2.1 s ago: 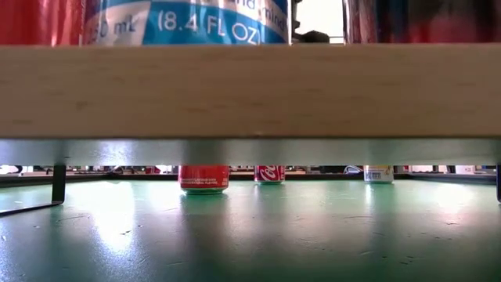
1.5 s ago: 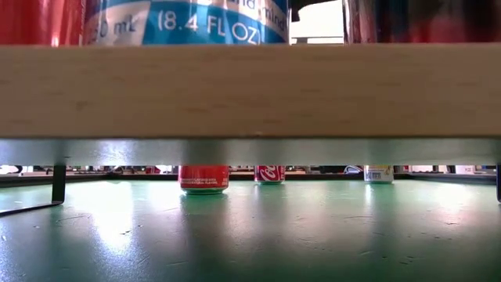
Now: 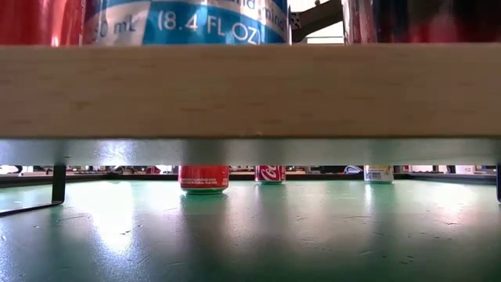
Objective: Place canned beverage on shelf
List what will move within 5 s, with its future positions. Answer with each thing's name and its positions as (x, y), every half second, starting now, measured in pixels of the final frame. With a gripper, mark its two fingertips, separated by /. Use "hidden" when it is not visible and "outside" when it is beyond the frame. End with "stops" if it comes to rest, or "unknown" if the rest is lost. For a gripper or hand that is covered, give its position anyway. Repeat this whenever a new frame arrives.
dark red Coca-Cola can: (270, 156) (290, 146) hidden hidden hidden (341, 143) stops
robot gripper: (254, 148)/(286, 148) (271, 136)/(309, 136) (286, 111)/(332, 111) (299, 94)/(353, 94) (307, 115)/(363, 115) (311, 129)/(370, 129) (299, 128)/(374, 128) (294, 102)/(384, 102) outside outside (358, 141)/(407, 141)

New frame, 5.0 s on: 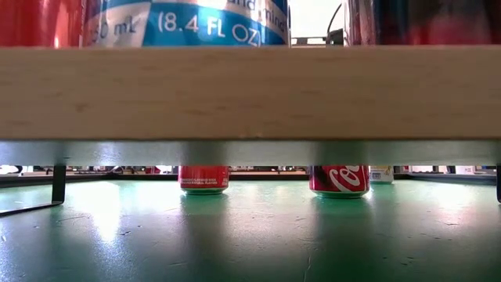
white and yellow can: (378, 157) (384, 155) (389, 153) (395, 151) (400, 149) (402, 149) (402, 148) (402, 148) (404, 148) (406, 148) hidden
robot gripper: (358, 141)/(407, 141) (365, 143)/(407, 143) (372, 146)/(406, 146) (375, 143)/(414, 143) (378, 140)/(423, 140) (379, 138)/(426, 138) (378, 138)/(427, 138) (377, 137)/(427, 137) (379, 137)/(429, 137) (381, 137)/(431, 137) outside

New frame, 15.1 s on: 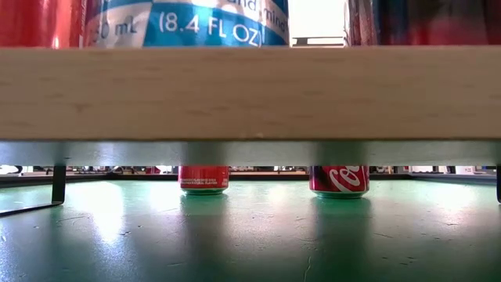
white and yellow can: hidden hidden hidden (388, 125) (394, 143) (395, 147) (398, 147) (401, 147) (405, 146) hidden hidden
robot gripper: outside outside outside (363, 113)/(413, 113) (368, 132)/(420, 132) (367, 136)/(422, 136) (370, 135)/(426, 135) (373, 135)/(429, 135) (377, 135)/(433, 135) outside outside

